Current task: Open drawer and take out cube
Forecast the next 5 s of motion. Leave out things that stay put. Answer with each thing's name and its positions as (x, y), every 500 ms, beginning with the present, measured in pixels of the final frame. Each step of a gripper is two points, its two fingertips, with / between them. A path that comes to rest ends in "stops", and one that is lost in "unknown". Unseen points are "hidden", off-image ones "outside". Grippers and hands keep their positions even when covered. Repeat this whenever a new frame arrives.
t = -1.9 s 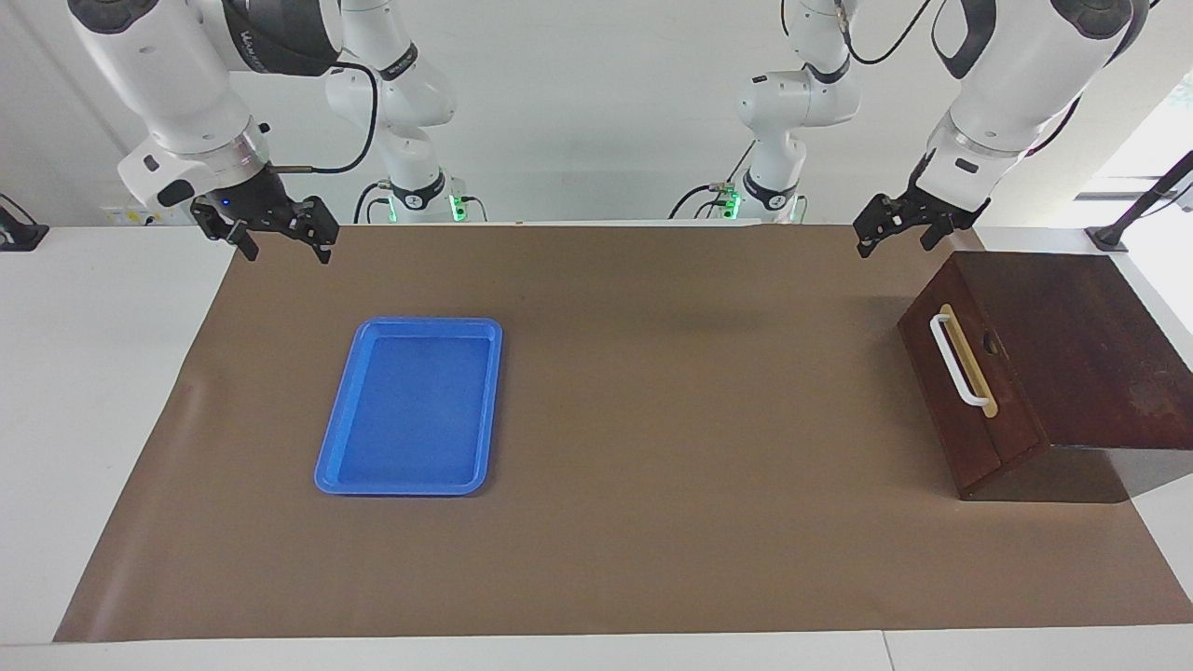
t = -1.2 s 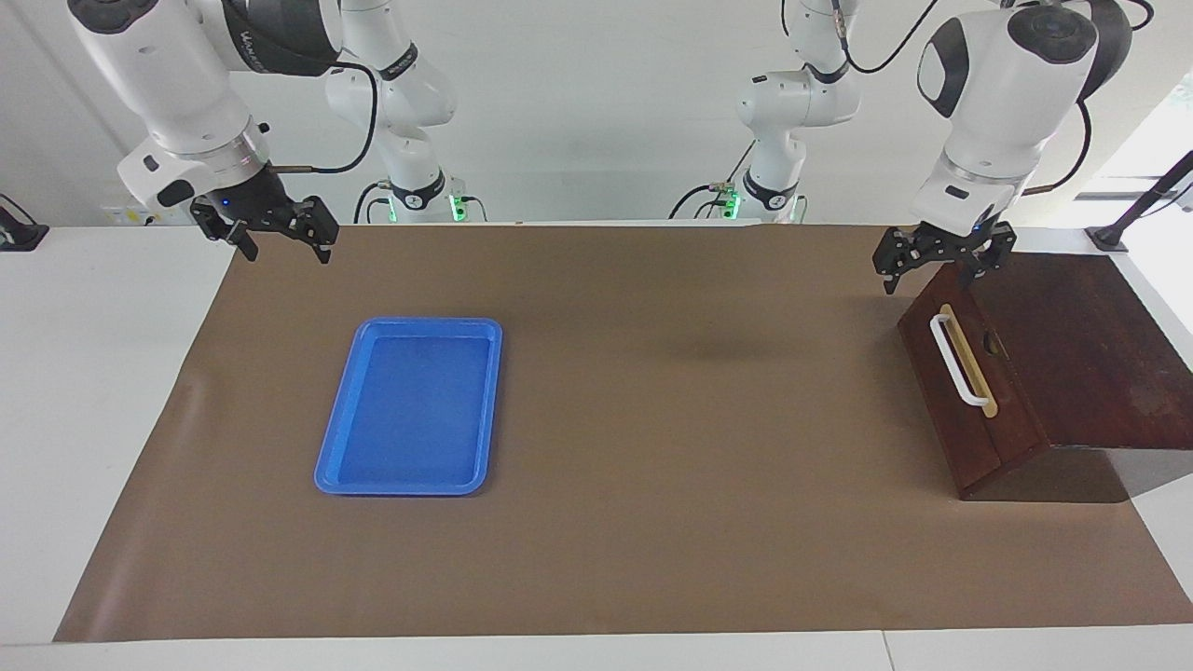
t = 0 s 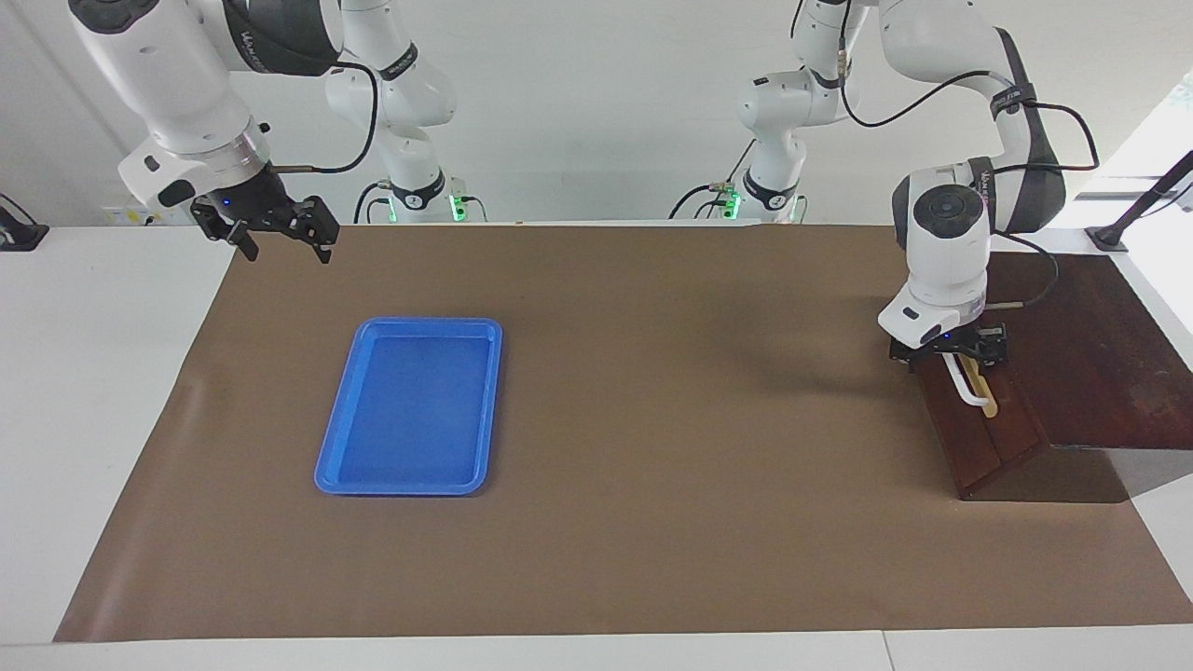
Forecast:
wooden drawer with white handle: (1021, 365) (1013, 365) (936, 365) stops
yellow cube: hidden hidden (910, 347) (905, 348) (904, 349) (904, 349) (904, 349) (901, 348) (818, 340) (723, 335) (660, 322)
robot's left gripper: (915, 371)/(980, 371) (886, 373)/(947, 371) (796, 371)/(853, 369) (828, 348)/(888, 338) (945, 359)/(953, 318) (934, 369)/(912, 323) (927, 366)/(902, 322) (929, 361)/(913, 335) (877, 355)/(864, 325) (733, 348)/(719, 320) (669, 332)/(657, 306)
robot's right gripper: (256, 256)/(324, 258) (256, 256)/(324, 258) (256, 256)/(324, 258) (256, 256)/(324, 258) (256, 256)/(324, 258) (256, 256)/(324, 258) (256, 256)/(324, 258) (256, 256)/(324, 258) (295, 254)/(353, 263) (431, 255)/(468, 285) (547, 286)/(568, 325)

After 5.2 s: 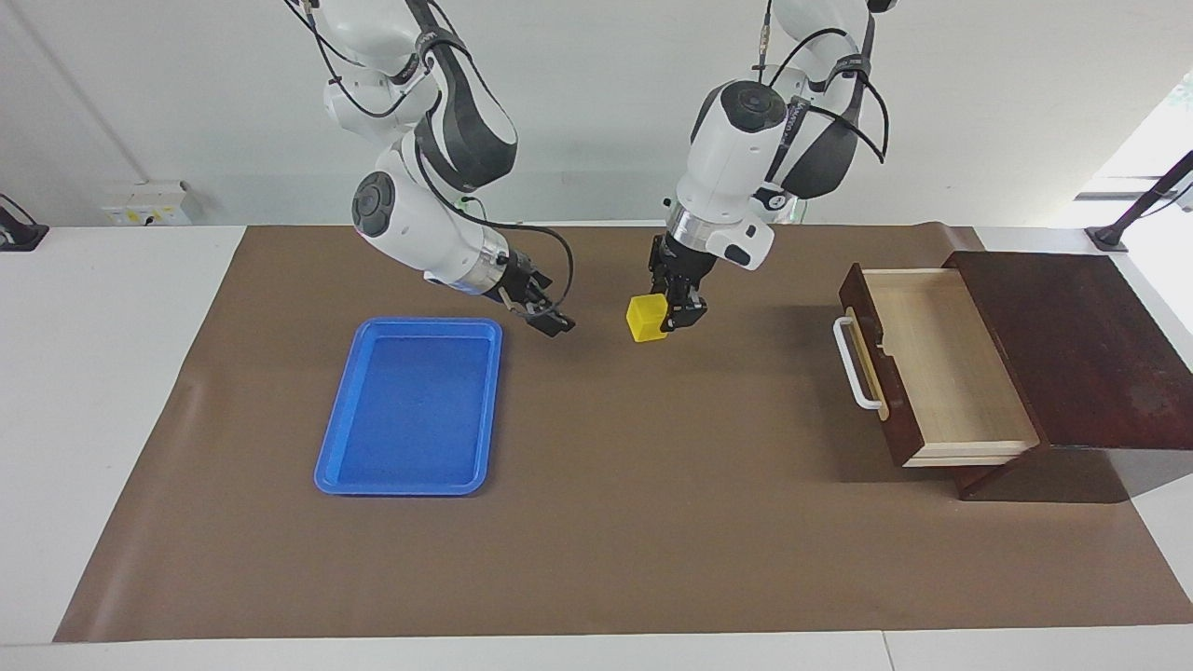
wooden drawer with white handle: (936, 365) (936, 365) (936, 365) (936, 365) (936, 365) (936, 365) (936, 365) (936, 365) (949, 365) (970, 365) (990, 365)
yellow cube: (647, 317) (635, 313) (633, 312) (633, 313) (634, 313) (634, 310) (632, 311) (541, 355) (511, 363) (496, 360) (481, 357)
robot's left gripper: (662, 329)/(651, 303) (650, 327)/(639, 302) (650, 326)/(639, 301) (650, 327)/(639, 302) (650, 327)/(639, 302) (651, 325)/(640, 300) (719, 344)/(695, 301) (838, 376)/(825, 332) (963, 383)/(949, 341) (980, 381)/(965, 339) (980, 381)/(965, 339)
robot's right gripper: (559, 294)/(579, 334) (592, 312)/(610, 353) (612, 306)/(629, 349) (616, 303)/(634, 346) (622, 307)/(636, 341) (628, 310)/(638, 335) (613, 320)/(621, 347) (515, 362)/(514, 392) (460, 364)/(458, 392) (450, 356)/(450, 380) (457, 351)/(458, 374)

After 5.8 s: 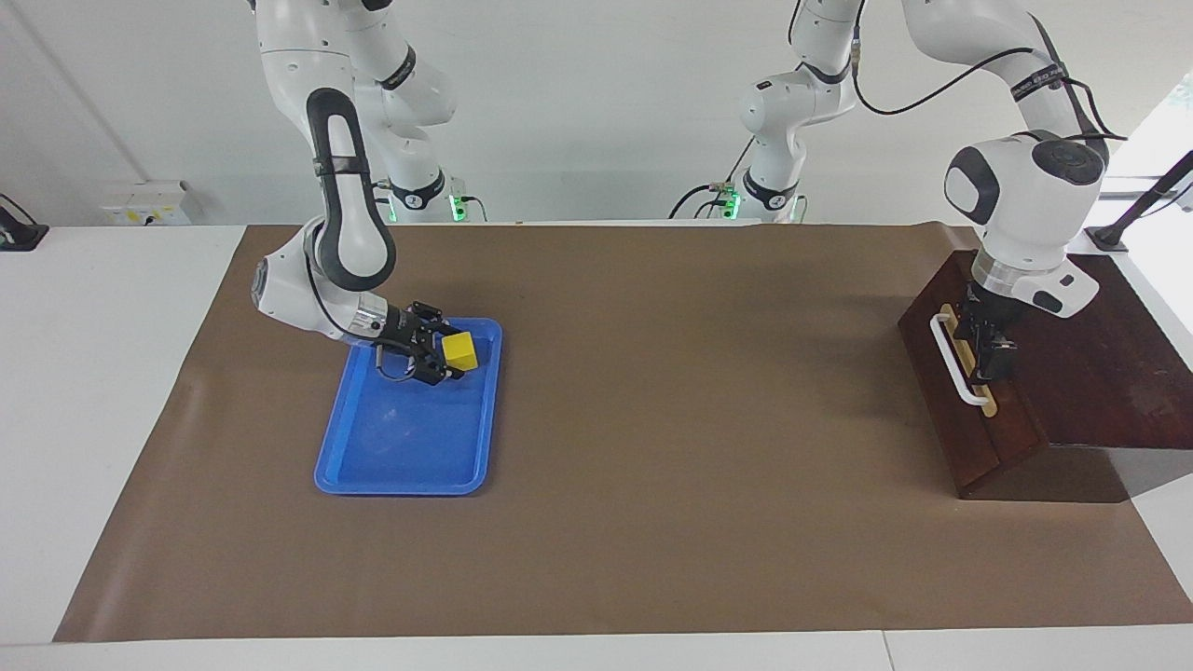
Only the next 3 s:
robot's left gripper: (940, 382)/(923, 339) (810, 335)/(811, 292) (877, 282)/(918, 251) (915, 256)/(971, 244) (898, 255)/(957, 246) (895, 257)/(954, 248) (889, 257)/(948, 249)
robot's right gripper: (459, 337)/(461, 376) (461, 324)/(461, 368) (424, 285)/(434, 327) (319, 255)/(371, 267) (250, 228)/(322, 220) (256, 254)/(324, 244) (239, 246)/(308, 238)

